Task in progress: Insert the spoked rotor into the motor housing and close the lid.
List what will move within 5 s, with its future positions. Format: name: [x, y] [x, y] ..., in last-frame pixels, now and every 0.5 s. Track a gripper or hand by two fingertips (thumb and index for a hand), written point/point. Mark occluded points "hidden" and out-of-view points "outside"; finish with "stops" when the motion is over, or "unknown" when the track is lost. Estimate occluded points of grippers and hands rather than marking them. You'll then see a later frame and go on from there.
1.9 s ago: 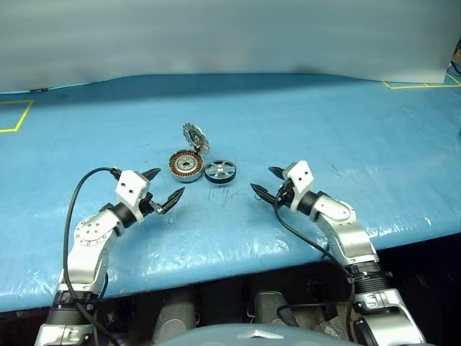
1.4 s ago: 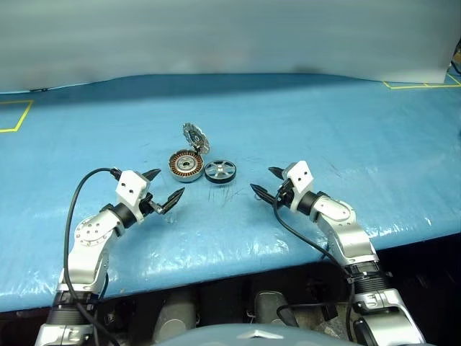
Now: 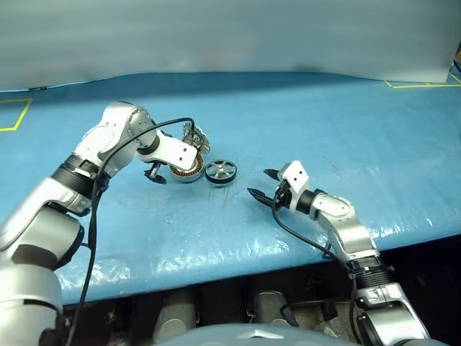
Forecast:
motor housing with copper coils: [186, 166] [186, 166] [186, 169] [188, 180] [189, 203] [193, 210] [194, 214] stops
round metal motor lid: [196, 138] [196, 138] [195, 142] [192, 150] [188, 168] [191, 173] [196, 180] [199, 185] stops
left gripper: [180, 157]/[166, 182] [189, 161]/[174, 188] [190, 161]/[177, 190] [191, 167]/[182, 197] [192, 189]/[188, 220] [196, 196]/[196, 237] [197, 196]/[202, 232] [195, 206]/[204, 238] [180, 204]/[195, 234] [173, 206]/[190, 234] [171, 211]/[189, 239]
right gripper: [263, 170]/[247, 188] [262, 170]/[247, 188] [263, 170]/[247, 188] [262, 170]/[245, 187] [261, 173]/[242, 190] [261, 173]/[242, 189] [260, 176]/[241, 192] [259, 182]/[241, 199] [261, 186]/[243, 201] [262, 189]/[247, 202] [260, 193]/[251, 201]
human hand: outside outside outside [449, 221]/[445, 226] [443, 215]/[439, 222] [441, 212]/[437, 219] [439, 212]/[436, 218] [437, 213]/[434, 219] [438, 214]/[435, 219] stops

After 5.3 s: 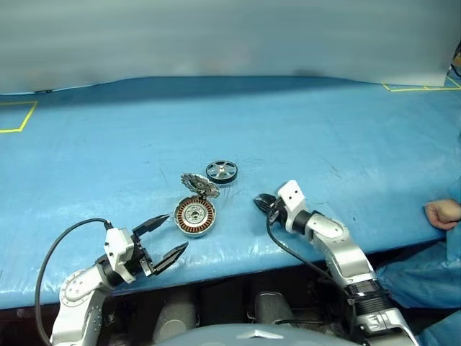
small dark ring washer: [258, 197] [228, 208] [199, 212] [192, 214] stops
right gripper: [258, 195]/[254, 200] [229, 204]/[225, 210] [200, 208]/[197, 216] [191, 210]/[189, 217] [191, 210]/[189, 217] [190, 210]/[188, 218] [190, 208]/[187, 218] [189, 205]/[186, 213] [188, 209]/[188, 212] [188, 210]/[189, 213] [195, 213]/[195, 216]
human hand: [439, 216]/[437, 222] [439, 215]/[436, 221] [440, 216]/[437, 222] [440, 216]/[437, 222] [439, 216]/[436, 222] [435, 216]/[435, 223] [432, 216]/[432, 223] [430, 214]/[429, 220] [432, 215]/[432, 222] [436, 217]/[436, 224] [441, 218]/[439, 225]

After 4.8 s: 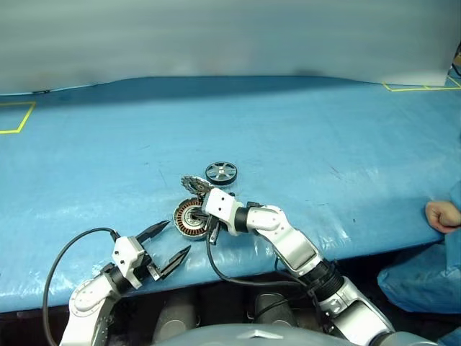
spoked rotor: [220, 172] [220, 173] [218, 173] [219, 174] [220, 176] [217, 176] [216, 176] [216, 176] [215, 176] [215, 177] [256, 177]
right gripper: [190, 210]/[191, 214] [215, 201]/[213, 206] [238, 173]/[234, 180] [231, 165]/[226, 172] [224, 173]/[221, 181] [222, 176]/[218, 183] [221, 177]/[217, 185] [221, 176]/[218, 184] [222, 175]/[219, 183] [221, 176]/[218, 182] [262, 180]/[259, 184]
human hand: [440, 218]/[439, 226] [441, 218]/[438, 224] [439, 217]/[436, 223] [439, 217]/[436, 223] [438, 216]/[435, 222] [437, 214]/[434, 220] [435, 214]/[433, 220] [435, 213]/[432, 219] [434, 213]/[431, 218] [434, 212]/[431, 218] [442, 217]/[439, 223]

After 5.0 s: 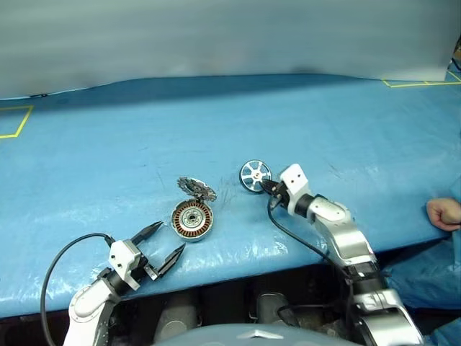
spoked rotor: [256, 177] [229, 231] [213, 227] [201, 220] [192, 216] stops
right gripper: [262, 180]/[259, 184] [239, 231]/[237, 236] [223, 226]/[221, 231] [211, 219]/[209, 224] [202, 215]/[200, 219] [200, 212]/[198, 223] [192, 207]/[189, 218] [189, 204]/[187, 215] [190, 210]/[189, 220] [191, 216]/[191, 224] [197, 214]/[197, 218]
human hand: [442, 217]/[439, 223] [443, 218]/[440, 224] [444, 220]/[441, 225] [443, 219]/[441, 225] [442, 219]/[439, 225] [442, 219]/[439, 225] [437, 216]/[435, 223] [433, 216]/[431, 223] [426, 213]/[426, 221] [421, 211]/[422, 220] [425, 214]/[425, 222]

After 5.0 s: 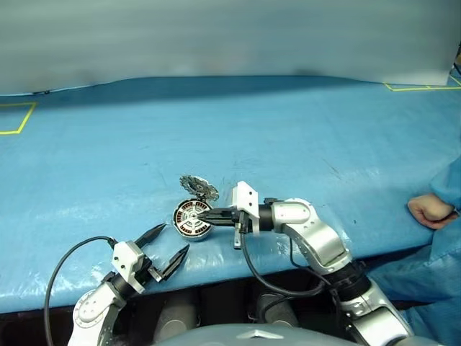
round metal motor lid: [199, 187] [195, 189] [187, 199] [186, 218] [186, 218] [187, 220] [188, 218] [190, 210] [194, 192] [194, 203] [197, 195]
left gripper: [166, 223]/[189, 244] [155, 226]/[177, 248] [151, 226]/[173, 249] [149, 228]/[172, 249] [155, 230]/[178, 250] [159, 228]/[182, 249] stops
right gripper: [197, 214]/[197, 218] [225, 181]/[223, 184] [190, 190]/[188, 193] [184, 222]/[182, 226] [184, 222]/[183, 226] [187, 203]/[184, 211] [203, 184]/[199, 192] [222, 171]/[218, 178] [229, 161]/[224, 166] stops
human hand: [425, 214]/[425, 222] [421, 210]/[421, 218] [418, 208]/[419, 217] [418, 208]/[418, 217] [275, 155]/[268, 160] [174, 218]/[160, 206] [173, 223]/[157, 210] [197, 219]/[162, 211] [201, 187]/[172, 195] [176, 215]/[162, 197] [187, 168]/[169, 158]

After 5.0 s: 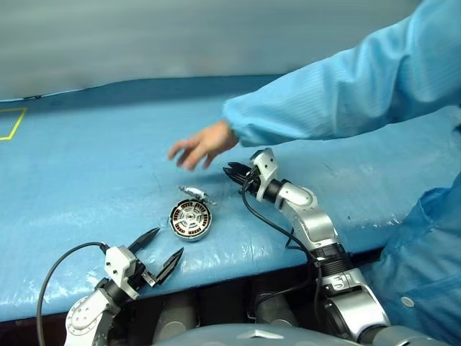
round metal motor lid: [197, 195] [197, 195] [194, 197] [189, 218] stops
right gripper: [228, 163]/[223, 168] [221, 167]/[216, 172] [197, 181]/[194, 187] [186, 210]/[183, 218] [189, 206]/[185, 215] [191, 198]/[183, 216] [192, 190]/[178, 221] [189, 196]/[177, 225] stops
human hand: [187, 168]/[169, 158] [393, 195]/[368, 181] stops

